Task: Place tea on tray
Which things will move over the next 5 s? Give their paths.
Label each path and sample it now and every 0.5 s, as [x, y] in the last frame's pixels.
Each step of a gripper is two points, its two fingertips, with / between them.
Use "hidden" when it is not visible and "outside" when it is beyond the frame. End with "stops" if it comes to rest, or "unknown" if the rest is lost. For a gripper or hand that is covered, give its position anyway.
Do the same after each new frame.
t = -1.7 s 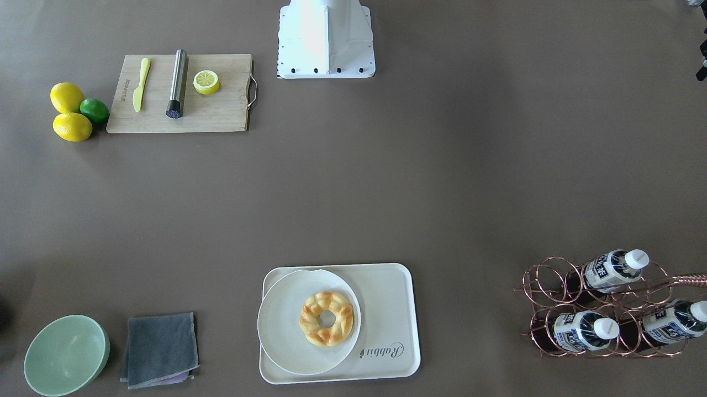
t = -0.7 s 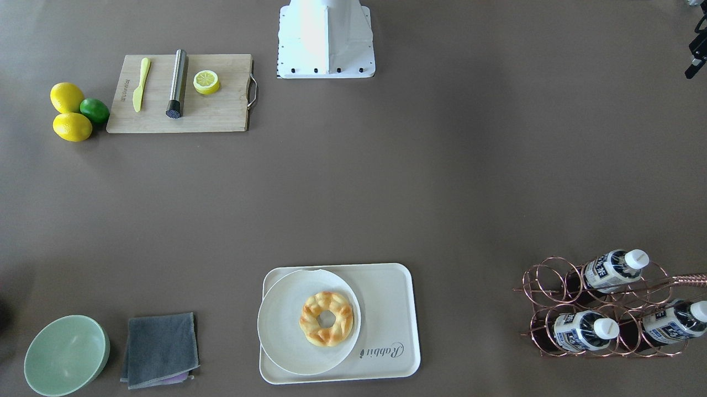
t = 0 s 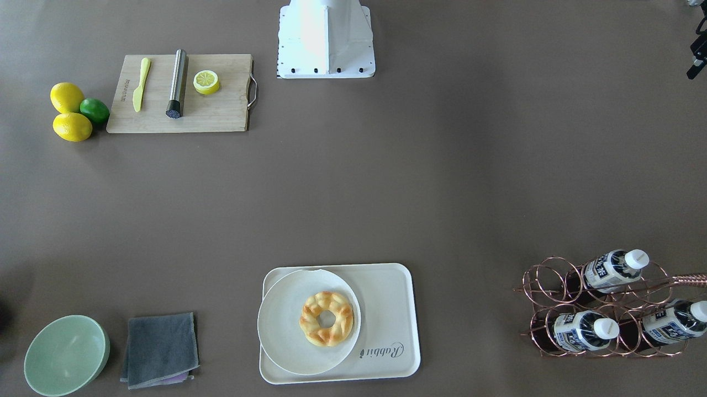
robot's left gripper: outside/[692, 77] outside/[693, 76] outside/[694, 77] outside/[681, 106] [668, 184]/[619, 174] [651, 226]/[602, 218] [647, 254]/[600, 246] [646, 260]/[602, 253] [643, 259]/[612, 255] [656, 262]/[625, 259] [650, 264]/[627, 261]

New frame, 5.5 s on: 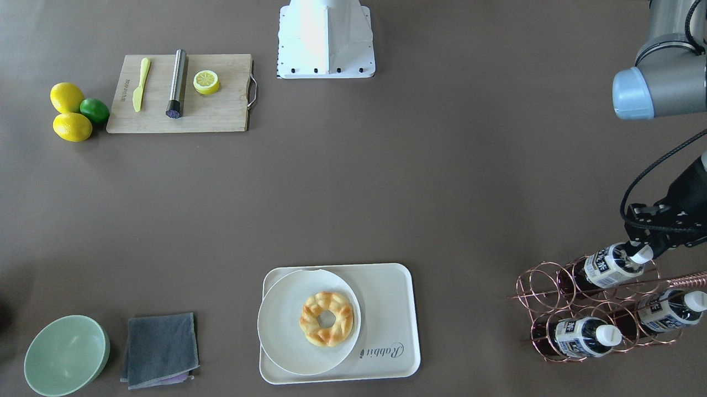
tea bottle with white cap: [605, 268] [564, 265] [522, 261] [443, 243] [372, 213] [358, 173] [346, 143] [343, 141] [340, 139] stops
tea bottle with white cap: [659, 313] [654, 305] [649, 297] stops
robot's left gripper: [647, 255]/[628, 253] [697, 225]/[674, 222] [619, 229]/[594, 228] [462, 239]/[441, 240] [381, 182]/[364, 182] [369, 139]/[352, 139] [362, 114]/[346, 114] [353, 111]/[337, 110] [350, 110]/[334, 110] stops

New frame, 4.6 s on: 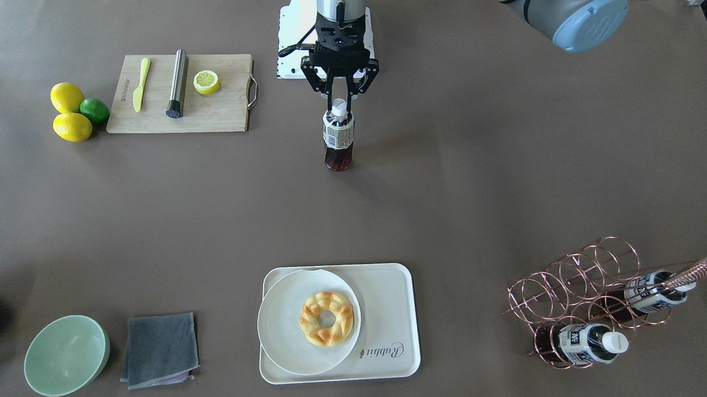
robot's left gripper: [348, 109]/[332, 108] [348, 108]/[329, 107] [360, 100]/[317, 96] [411, 113]/[366, 104] [490, 128]/[444, 115] [577, 166]/[532, 148] [659, 158]/[612, 139] [694, 149]/[645, 130] stops
robot's right gripper: outside outside outside outside [75, 100]/[27, 111] [224, 84]/[179, 91] [292, 63]/[247, 66] [335, 74]/[290, 74] [360, 94]/[315, 95] [357, 112]/[315, 114] [355, 109]/[318, 111]

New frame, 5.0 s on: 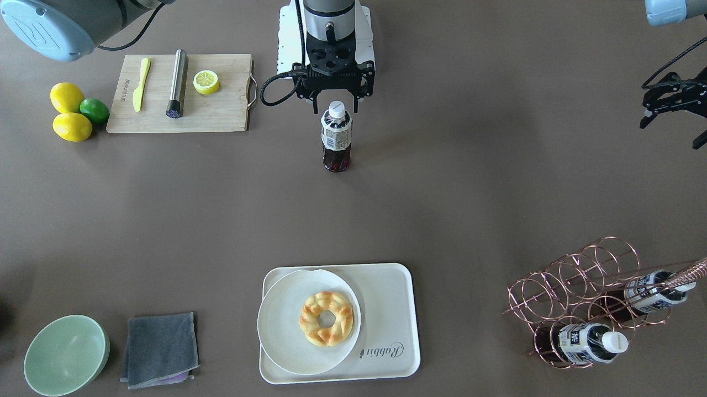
tea bottle with white cap: [336, 138] [339, 141] [343, 145] [348, 154] [370, 204] [379, 248] [384, 289] [386, 301] stops
robot's left gripper: [694, 145]/[645, 126] [704, 143]/[654, 125] [706, 143]/[657, 125] outside/[657, 125] outside/[683, 115] outside stops
robot's right gripper: [356, 110]/[318, 111] [348, 110]/[322, 111] [344, 112]/[328, 112] [358, 123]/[340, 123] [380, 172]/[360, 172] [410, 243]/[389, 243] [404, 281]/[384, 281] [399, 286]/[380, 286] [402, 284]/[380, 284] [416, 281]/[375, 282] [378, 275]/[319, 283]

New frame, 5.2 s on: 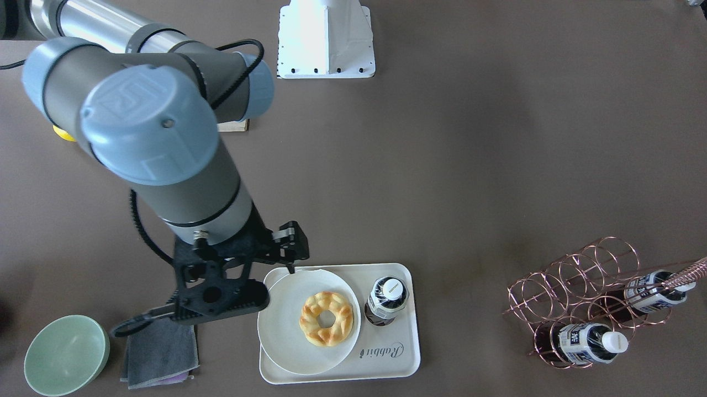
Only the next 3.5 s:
robot's right gripper: [299, 268]/[238, 280] [76, 255]/[5, 277] outside outside outside stops

